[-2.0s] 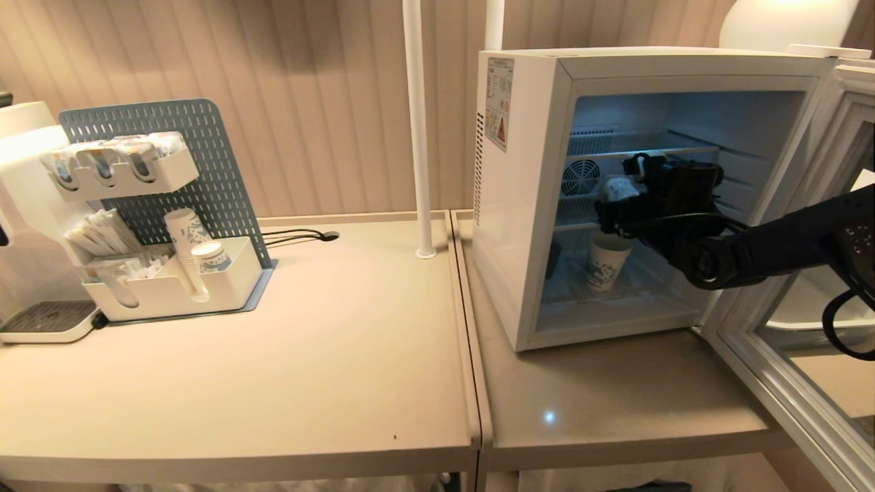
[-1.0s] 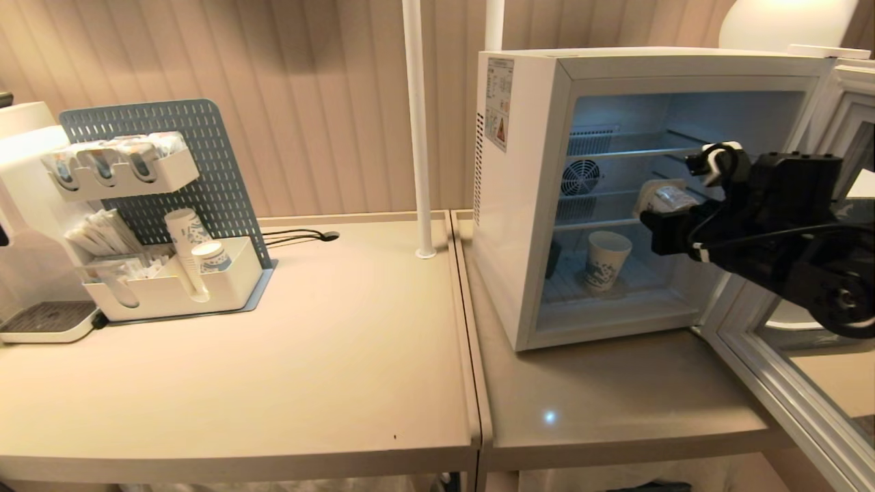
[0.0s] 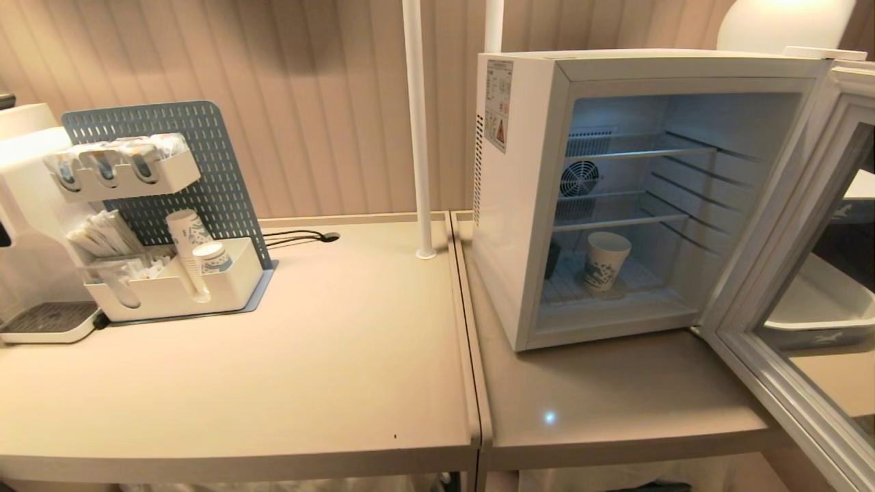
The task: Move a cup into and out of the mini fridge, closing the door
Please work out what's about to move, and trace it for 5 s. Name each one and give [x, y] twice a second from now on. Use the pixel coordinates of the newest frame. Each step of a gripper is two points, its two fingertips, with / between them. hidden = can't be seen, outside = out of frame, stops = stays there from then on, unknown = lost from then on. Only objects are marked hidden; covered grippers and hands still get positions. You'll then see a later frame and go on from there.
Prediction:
mini fridge glass door: [818, 275] [818, 268] [818, 263] [818, 262] [818, 262] [818, 262] [821, 260] [834, 259] [850, 284] [862, 309] [872, 317]

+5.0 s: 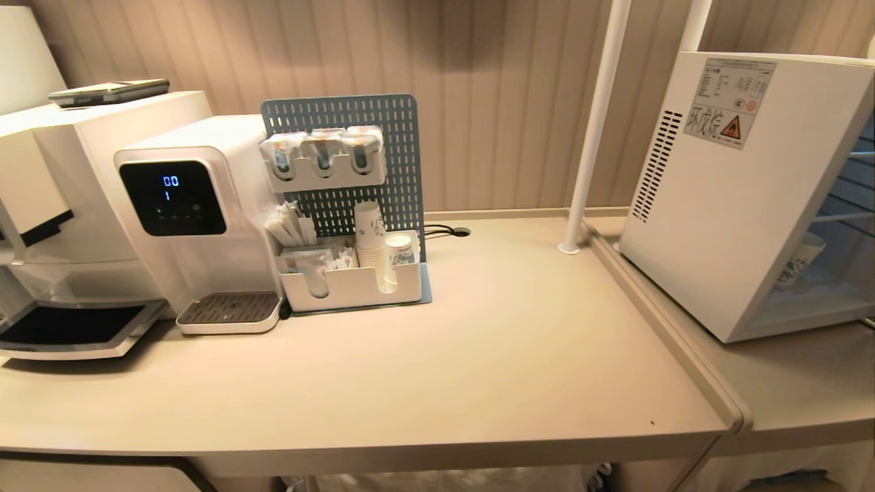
small white yogurt cup: hidden hidden hidden hidden hidden hidden hidden [859, 272] [715, 260] [637, 243] [631, 234]
mini fridge glass door: [872, 317] [869, 299] [866, 289] [865, 285] [864, 282] hidden hidden hidden hidden hidden hidden
robot's right gripper: outside outside outside outside outside outside outside outside [680, 265]/[707, 258] [616, 254]/[638, 248] [621, 230]/[645, 228]

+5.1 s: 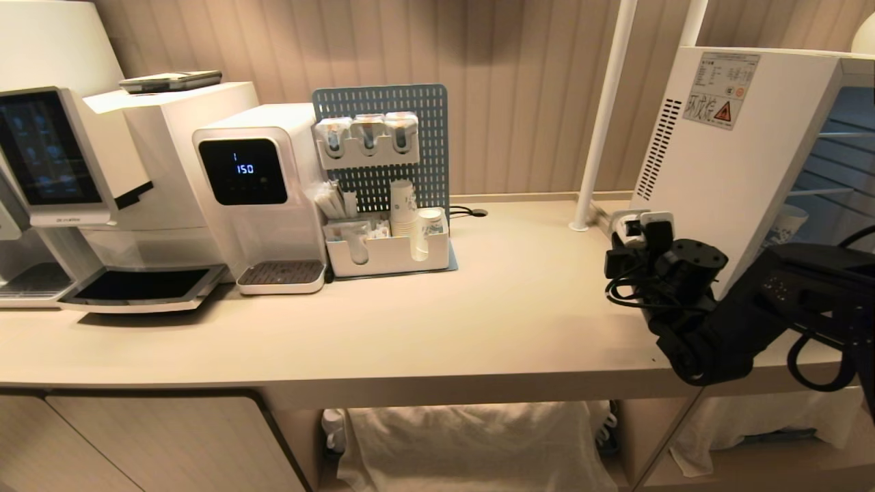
small white yogurt cup: [630, 232] [611, 263] [608, 282] [608, 282] [608, 282] [608, 282] [608, 282] [608, 282] [608, 282] hidden [608, 282]
robot's right gripper: [618, 233]/[642, 231] [601, 263]/[622, 261] [599, 282]/[619, 280] [600, 284]/[620, 281] [599, 284]/[619, 282] [599, 284]/[619, 282] [602, 284]/[622, 281] [603, 284]/[623, 281] [608, 275]/[629, 273] [606, 268]/[627, 265] [590, 280]/[627, 275]

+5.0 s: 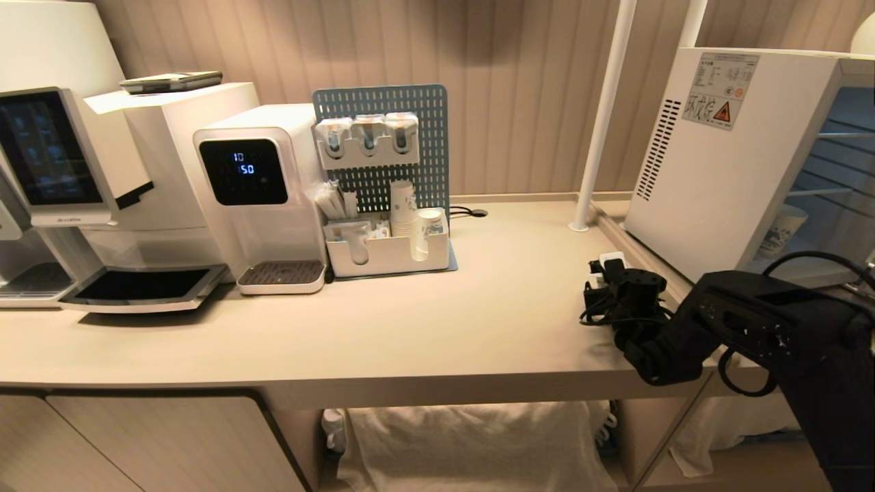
robot's right gripper: [590, 280]/[627, 275] [594, 263]/[643, 258] [614, 235]/[675, 228] [610, 236]/[673, 229] [631, 237]/[664, 234] [632, 64]/[634, 64] outside stops

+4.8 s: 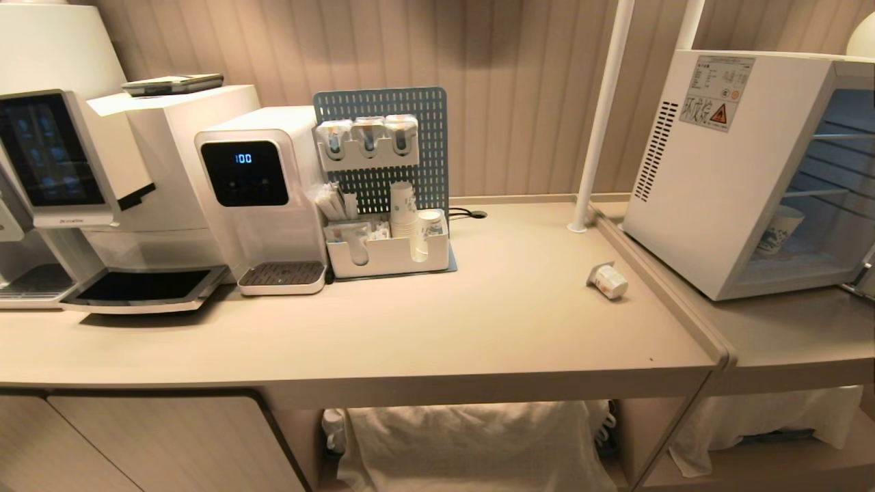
small white yogurt cup: [608, 282] [608, 282] [608, 282] [608, 282] [581, 283] [536, 283] [489, 284] [441, 286] [394, 287] [348, 288] [304, 289]
mini fridge glass door: [864, 282] [864, 282] [864, 282] [864, 282] [858, 276] [847, 251] [831, 228] [812, 223] [788, 223] [760, 225] [721, 227]

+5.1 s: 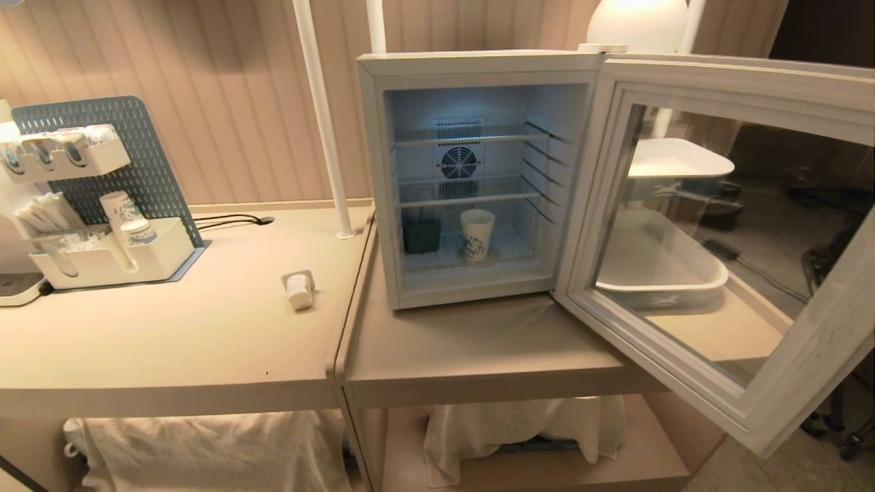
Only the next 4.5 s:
small white yogurt cup: [298, 290] [256, 291] stops
mini fridge glass door: [715, 227] [670, 228] [670, 228] [670, 228] [671, 228] [652, 229] [554, 235] [475, 228] [430, 196] [426, 191]
robot's right gripper: outside outside outside outside [835, 184]/[835, 185] [758, 231]/[757, 232] [624, 251]/[624, 252] [507, 168]/[508, 168] [448, 175]/[450, 175] [448, 196]/[449, 196]

